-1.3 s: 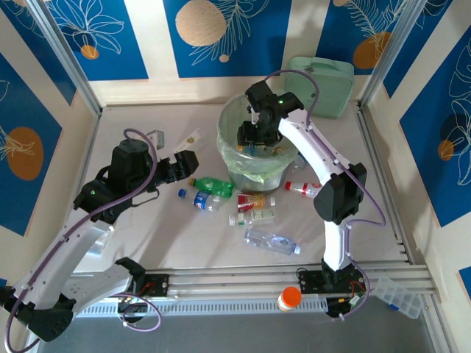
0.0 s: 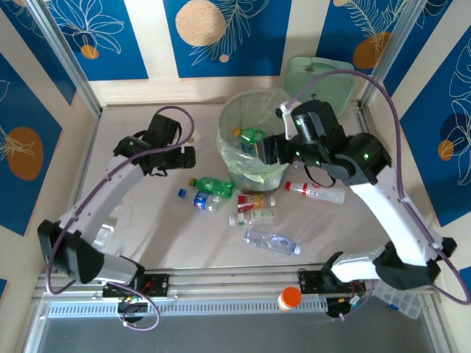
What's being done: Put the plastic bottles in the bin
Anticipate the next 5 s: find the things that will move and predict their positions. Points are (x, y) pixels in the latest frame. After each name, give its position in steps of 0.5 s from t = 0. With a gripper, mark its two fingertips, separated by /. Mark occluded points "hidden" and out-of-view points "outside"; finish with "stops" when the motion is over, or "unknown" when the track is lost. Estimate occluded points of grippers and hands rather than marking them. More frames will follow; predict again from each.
tall clear bottle with white cap and pale label: (188, 146) (188, 146) (188, 146) (187, 146) (185, 145) (179, 118) (172, 110) (180, 116) (187, 121) (194, 126) (195, 130)
robot's left gripper: (159, 159)/(187, 158) (161, 149)/(187, 150) (168, 146)/(191, 149) (172, 155)/(188, 158) (174, 155)/(187, 157) (166, 134)/(181, 134) (162, 132)/(178, 130) (174, 146)/(187, 146) (184, 148)/(194, 146) (187, 150)/(198, 149) (187, 153)/(199, 152)
robot's right gripper: (263, 145)/(287, 137) (286, 158)/(309, 155) (296, 161)/(317, 161) (293, 168)/(312, 170) (293, 169)/(310, 171) (293, 166)/(310, 168) (290, 174)/(305, 173) (264, 168)/(277, 167) (199, 126)/(219, 123) (175, 120)/(199, 119) (182, 125)/(198, 125)

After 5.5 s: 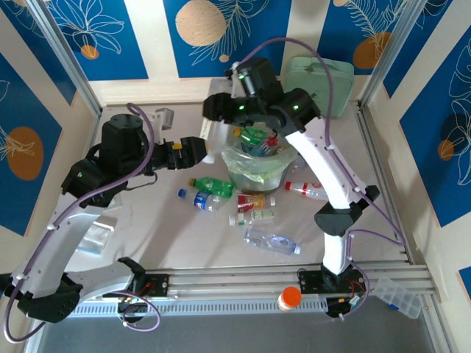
tall clear bottle with white cap and pale label: (216, 118) (270, 88) (264, 119) (257, 138) (251, 139) stops
robot's left gripper: (184, 147)/(207, 146) (154, 150)/(178, 146) (151, 156)/(174, 146) (149, 157)/(169, 143) (147, 158)/(166, 142) (148, 161)/(166, 145) (139, 172)/(157, 155) (140, 210)/(160, 190) (138, 221)/(158, 200) (139, 216)/(161, 197) (138, 216)/(161, 197)
robot's right gripper: (207, 111)/(221, 113) (264, 81)/(279, 83) (261, 122)/(274, 122) (252, 122)/(278, 123) (251, 113)/(279, 114) (239, 123)/(268, 117) (212, 174)/(230, 154) (199, 209)/(212, 187) (196, 212)/(209, 192) (197, 211)/(209, 194) (199, 213)/(207, 201)

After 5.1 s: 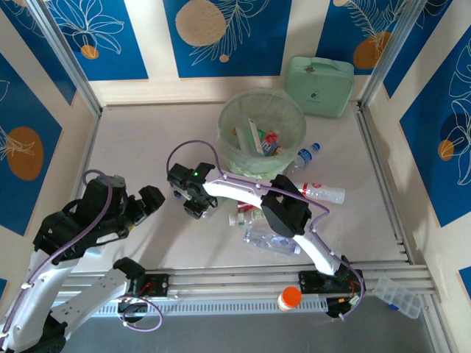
small bottle with blue cap and blue label: (196, 204) (195, 199) (202, 185) (249, 120) (266, 120) (267, 133) (268, 138) stops
robot's left gripper: (138, 216)/(160, 197) (136, 214)/(157, 196) (139, 203)/(157, 184) (154, 198)/(172, 180) (156, 201)/(176, 184) (155, 203)/(176, 187) (147, 204)/(169, 188) (128, 213)/(146, 193) (130, 218)/(148, 197) (133, 218)/(150, 197) (134, 218)/(152, 197)
robot's right gripper: (199, 212)/(206, 201) (200, 211)/(208, 200) (206, 196)/(215, 185) (246, 121)/(260, 118) (260, 129)/(274, 129) (256, 138)/(278, 136) (227, 144)/(246, 133) (191, 184)/(205, 168) (189, 188)/(209, 170) (196, 190)/(215, 173) (204, 202)/(218, 188)

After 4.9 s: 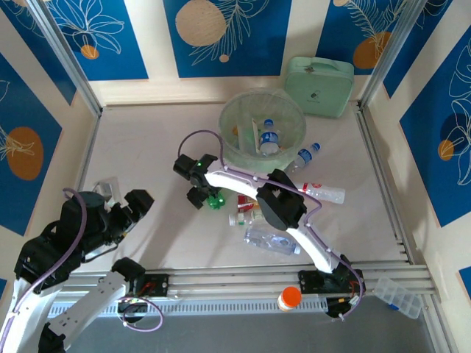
green bottle with yellow cap: (207, 192) (205, 189) (202, 184) (223, 142) (244, 120) (243, 128) (240, 132) stops
robot's right gripper: (203, 202)/(219, 186) (206, 198)/(216, 188) (200, 190)/(211, 181) (207, 160)/(221, 150) (246, 115)/(262, 114) (237, 129)/(257, 130) (242, 127)/(266, 125) (262, 193)/(283, 186) (258, 238)/(275, 219) (257, 250)/(264, 228) (262, 248)/(266, 229)

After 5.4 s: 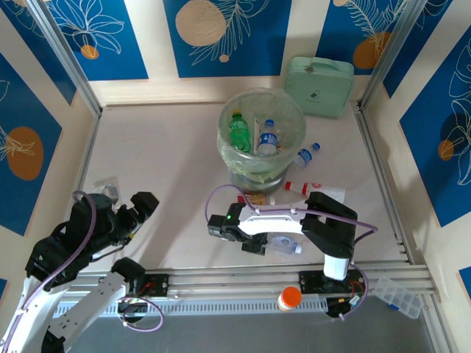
bluish clear unlabelled bottle: (273, 242) (261, 235) (244, 209) (254, 144) (265, 119) (266, 132) stops
robot's left gripper: (140, 221)/(157, 200) (144, 219)/(158, 197) (146, 219)/(159, 198) (158, 204)/(173, 184) (162, 201)/(178, 182) (162, 202)/(179, 183) (161, 202)/(179, 184) (161, 200)/(179, 182) (158, 202)/(175, 183) stops
robot's right gripper: (264, 244)/(266, 228) (256, 240)/(258, 226) (234, 219)/(240, 205) (248, 135)/(259, 128) (267, 90)/(280, 89) (263, 123)/(279, 124) (255, 122)/(278, 123) (266, 119)/(289, 118) (319, 155)/(338, 166) (329, 175)/(339, 199) (326, 178)/(327, 201)

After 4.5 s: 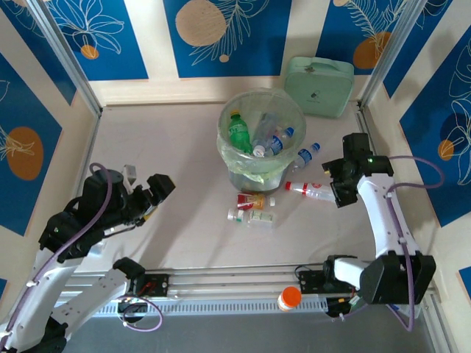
clear bottle with red cap and red label: (316, 192) (316, 192) (316, 192) (316, 192) (316, 191) (320, 183) (333, 161) (328, 129) (297, 112) (280, 133) (281, 135)
robot's left gripper: (157, 204)/(174, 184) (158, 204)/(176, 185) (158, 206)/(176, 186) (157, 207)/(175, 187) (157, 207)/(175, 188) (157, 205)/(176, 186) (158, 200)/(178, 183) (162, 188)/(186, 177) (163, 188)/(187, 179) stops
robot's right gripper: (329, 175)/(339, 199) (327, 178)/(327, 201) (322, 180)/(322, 200) (320, 180)/(320, 199) (319, 184)/(320, 201) (320, 183)/(322, 196) (341, 157)/(346, 169) (334, 114)/(347, 121) (286, 107)/(301, 107) (276, 126)/(289, 126) (271, 125)/(293, 125)

